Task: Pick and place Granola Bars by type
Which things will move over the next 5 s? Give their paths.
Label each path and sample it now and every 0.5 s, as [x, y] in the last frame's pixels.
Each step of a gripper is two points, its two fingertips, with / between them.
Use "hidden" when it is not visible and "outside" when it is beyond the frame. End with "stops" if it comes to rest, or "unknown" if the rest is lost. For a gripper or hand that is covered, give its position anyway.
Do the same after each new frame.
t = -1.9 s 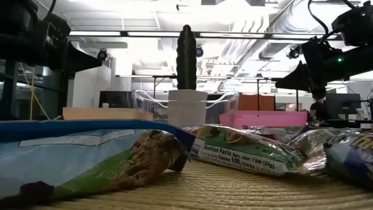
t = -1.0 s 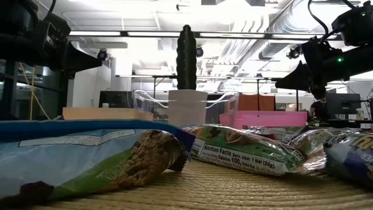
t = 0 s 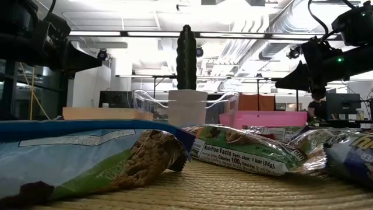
robot's right gripper: [275, 86]/[275, 86] [275, 86]/[275, 86] [275, 86]/[275, 86] [275, 86]/[275, 86] [273, 82]/[273, 82] [269, 37]/[269, 37] outside outside [273, 1]/[273, 1] [285, 36]/[285, 36] [291, 82]/[291, 82]

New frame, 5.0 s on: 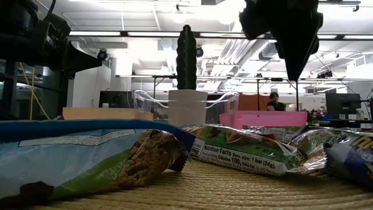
robot's right gripper: [291, 82]/[291, 82] [275, 88]/[278, 91] [288, 115]/[289, 116] [304, 137]/[298, 139] [296, 138]/[294, 137] [289, 136]/[288, 135] [282, 137]/[281, 136] [286, 152]/[285, 147] [290, 152]/[289, 149] [293, 153]/[292, 151] [277, 137]/[278, 138]

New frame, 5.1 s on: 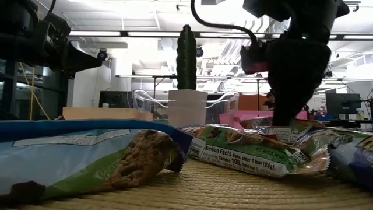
green and orange granola bar: [280, 125] [223, 65] hidden hidden hidden hidden [249, 7] [244, 42] hidden hidden hidden
robot's right gripper: [273, 134]/[274, 135] [204, 73]/[206, 80] outside outside outside outside outside [243, 52]/[247, 52] [243, 89]/[247, 88] [246, 77]/[250, 76] [261, 36]/[265, 39]

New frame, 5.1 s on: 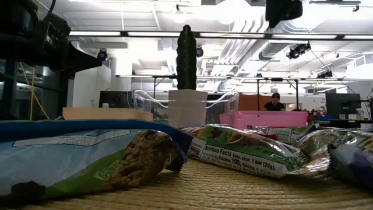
green granola bar with red ends: [296, 136] [296, 136] [296, 136] [296, 136] [296, 136] [296, 136] [296, 136] [296, 136] [296, 136] [303, 135] [315, 132]
robot's right gripper: [268, 22]/[270, 27] [297, 0]/[295, 10] outside outside outside outside/[190, 2] [198, 72]/[221, 89] [271, 110]/[283, 111] [275, 120]/[287, 116] [294, 163]/[305, 156] [297, 165]/[304, 161]

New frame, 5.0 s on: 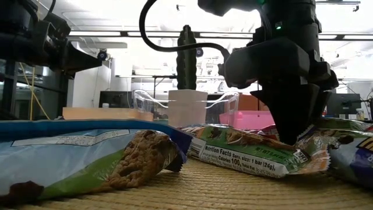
green granola bar with red ends: [315, 132] [310, 124] [304, 120] [282, 67] [251, 1] hidden hidden hidden hidden hidden [200, 101]
robot's right gripper: [297, 165]/[304, 161] [292, 137]/[297, 136] [286, 129]/[290, 129] [260, 73]/[263, 75] [233, 3]/[235, 6] outside outside outside [175, 39]/[176, 41] [189, 88]/[190, 88] [197, 96]/[197, 97]

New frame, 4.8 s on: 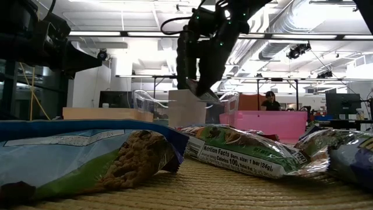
green granola bar with red ends: [203, 92] [196, 115] [191, 128] stops
clear plastic bin: [186, 114] [186, 114] [186, 114] [186, 114] [186, 114] [186, 114] [186, 114] [187, 114] [191, 113] [192, 107] [192, 107]
robot's right gripper: [196, 96]/[196, 96] [196, 96]/[196, 96] [173, 46]/[176, 52] outside/[180, 1] [212, 21]/[211, 30] [210, 76]/[207, 80] [200, 113]/[198, 115] [196, 121]/[195, 123] [202, 134]/[201, 135] [206, 140]/[205, 141] [206, 140]/[206, 141]

